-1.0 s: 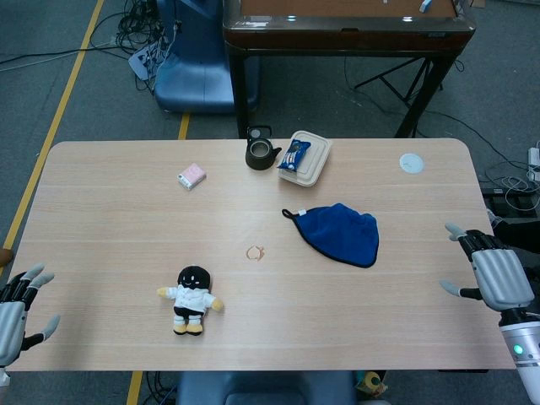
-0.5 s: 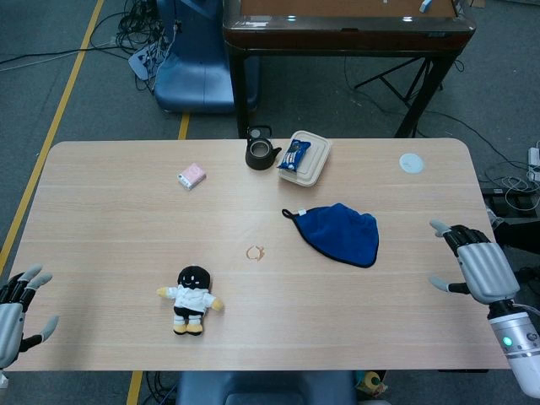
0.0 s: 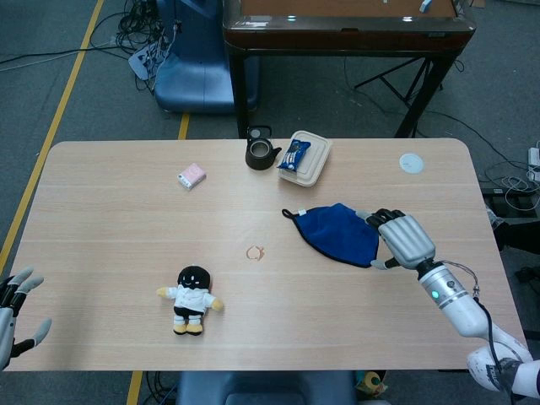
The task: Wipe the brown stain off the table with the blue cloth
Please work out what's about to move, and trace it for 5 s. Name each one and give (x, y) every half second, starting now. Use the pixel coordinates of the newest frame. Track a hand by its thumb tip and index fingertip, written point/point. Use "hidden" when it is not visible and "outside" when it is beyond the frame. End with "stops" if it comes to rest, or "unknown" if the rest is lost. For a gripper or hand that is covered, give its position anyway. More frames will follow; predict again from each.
blue cloth: (339, 234) (339, 234) (339, 234) (329, 233) (302, 234) (254, 251) (245, 260) (249, 250) (254, 247) (242, 268) (247, 262)
left robot hand: (50, 320)/(43, 278) (43, 321)/(35, 280) (40, 321)/(33, 280) (39, 322)/(31, 281) (39, 322)/(31, 281) (32, 326)/(22, 284) (25, 329)/(14, 288) stops
right robot hand: (372, 262)/(356, 213) (354, 249)/(337, 205) (354, 248)/(337, 205) (342, 240)/(333, 220) (313, 240)/(302, 219) (262, 257)/(250, 237) (251, 268)/(240, 252) (259, 260)/(248, 243) (265, 255)/(254, 239) (255, 276)/(243, 261) (264, 270)/(251, 255)

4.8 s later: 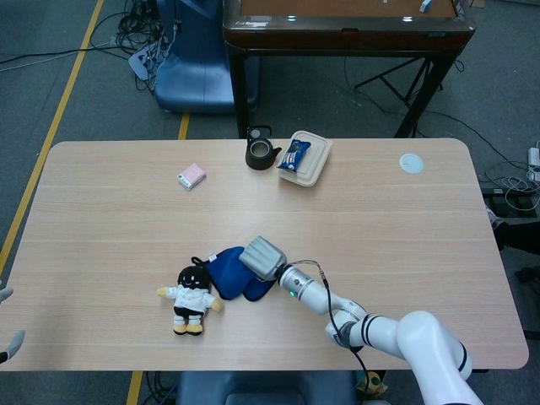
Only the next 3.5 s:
blue cloth: (238, 273) (260, 246) (250, 270) (250, 280) (273, 246) (291, 224) (298, 219) (299, 219)
left robot hand: (24, 331)/(13, 290) (24, 330)/(13, 290) (25, 330)/(15, 289) (27, 329)/(16, 289) (27, 329)/(17, 289) (29, 329)/(19, 288) (31, 327)/(22, 286) (39, 323)/(31, 282)
right robot hand: (256, 279)/(242, 264) (275, 257)/(263, 241) (266, 284)/(252, 269) (268, 286)/(253, 271) (289, 250)/(277, 234) (304, 230)/(293, 205) (314, 224)/(299, 181) (368, 231)/(360, 186)

